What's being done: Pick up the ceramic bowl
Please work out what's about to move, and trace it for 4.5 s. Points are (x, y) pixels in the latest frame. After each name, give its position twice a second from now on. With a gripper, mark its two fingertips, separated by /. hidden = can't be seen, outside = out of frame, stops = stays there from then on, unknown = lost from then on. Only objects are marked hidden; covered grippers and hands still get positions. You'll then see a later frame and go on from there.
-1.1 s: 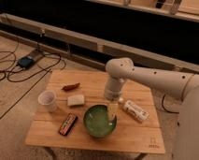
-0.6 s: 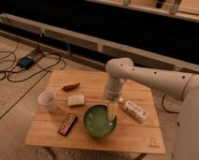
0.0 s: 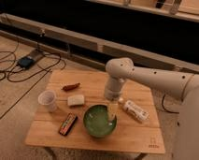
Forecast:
green ceramic bowl: (100, 121) (100, 121) (100, 121) (100, 121) (100, 121) (100, 121) (102, 122) (107, 127) (110, 120) (111, 113)
robot's right gripper: (109, 120)/(102, 103) (109, 120)/(102, 103) (112, 119)/(105, 103) (114, 117)/(109, 101) (111, 117)/(109, 101) (109, 119)/(110, 104) (108, 115)/(109, 111) (107, 114)/(107, 113) (108, 110)/(108, 109) (108, 101)/(108, 101)

